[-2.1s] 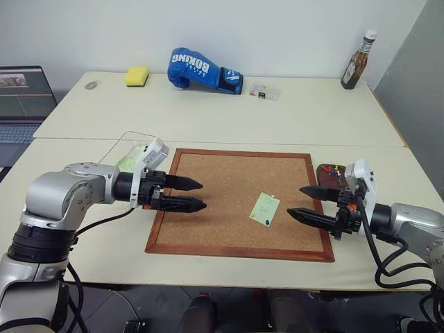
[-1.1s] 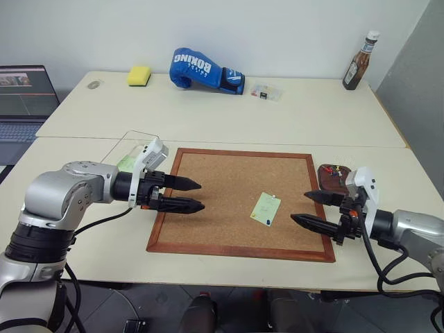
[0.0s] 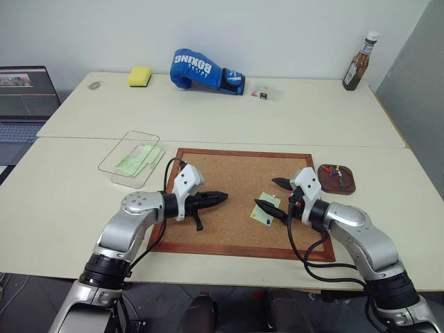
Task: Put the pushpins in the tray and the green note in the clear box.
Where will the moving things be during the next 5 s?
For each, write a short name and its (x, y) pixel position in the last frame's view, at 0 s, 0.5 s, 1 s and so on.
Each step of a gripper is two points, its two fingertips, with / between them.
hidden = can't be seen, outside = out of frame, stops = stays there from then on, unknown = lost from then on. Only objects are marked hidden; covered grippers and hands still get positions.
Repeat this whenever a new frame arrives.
white pushpin: (273, 196) hidden hidden hidden hidden hidden hidden hidden hidden (327, 180) (327, 180)
left gripper: (228, 194)/(228, 196) (227, 199)/(228, 201) (226, 201)/(227, 204) stops
right gripper: (271, 180)/(254, 200) (270, 183)/(257, 198) (268, 188)/(261, 195) (266, 188)/(265, 191) (271, 178)/(269, 180) (298, 164)/(297, 166) (330, 166)/(329, 168) (326, 175)/(323, 179) (329, 170)/(315, 181) (307, 174)/(288, 191) (265, 206)/(255, 228)

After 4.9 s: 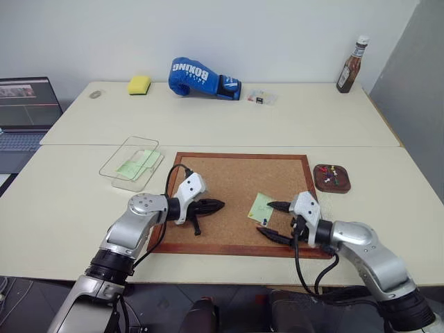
blue pushpin: (266, 221) (266, 221) hidden hidden hidden hidden hidden hidden hidden (335, 179) (335, 179)
right gripper: (266, 204)/(256, 228) (261, 213)/(253, 230) (259, 217)/(258, 219) (259, 216)/(258, 218) (271, 188)/(269, 190) (327, 176)/(325, 178) (333, 171)/(323, 179) (340, 167)/(320, 181) (318, 164)/(296, 182) (270, 190)/(255, 216) (252, 195)/(239, 221)

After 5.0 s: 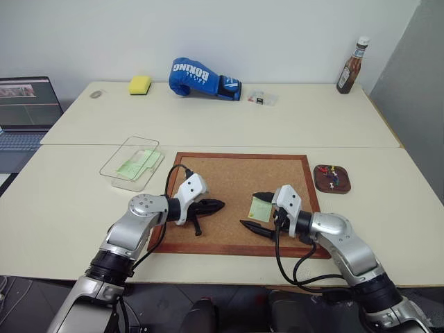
green paper note: (261, 207) (261, 207) (263, 197) (268, 185) (282, 183) (277, 186) (263, 214) (266, 196) (267, 181) (265, 174) (259, 174)
left gripper: (225, 203)/(225, 205) (224, 203)/(225, 205) (224, 203)/(225, 205) (226, 199)/(227, 201) (234, 180)/(240, 183) (255, 178)/(264, 180) (262, 187)/(271, 189) (253, 174)/(264, 179) (253, 168)/(266, 175) (263, 168)/(272, 172) (268, 169)/(270, 170)
right gripper: (252, 195)/(239, 221) (243, 206)/(239, 214) (246, 195)/(244, 199) (249, 187)/(248, 190) (265, 191)/(264, 194) (257, 201)/(257, 204) (250, 203)/(250, 207) (255, 180)/(254, 184) (257, 159)/(256, 162) (255, 149)/(253, 153) (253, 151)/(252, 154)

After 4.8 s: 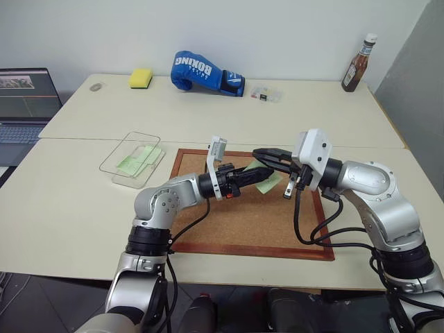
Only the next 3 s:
green paper note: (263, 176) (254, 173) (265, 182) (268, 188) (242, 173) (211, 153) (179, 133)
left gripper: (272, 169)/(274, 171) (262, 168)/(264, 169) (274, 178)/(276, 180) (277, 184)/(279, 186) (250, 169)/(252, 171) (217, 148)/(219, 150) (185, 128)/(186, 129)
right gripper: (253, 151)/(252, 154) (253, 151)/(252, 154) (313, 151)/(310, 153) (346, 165)/(331, 171) (331, 160)/(313, 170) (308, 149)/(288, 164) (284, 137)/(263, 158)

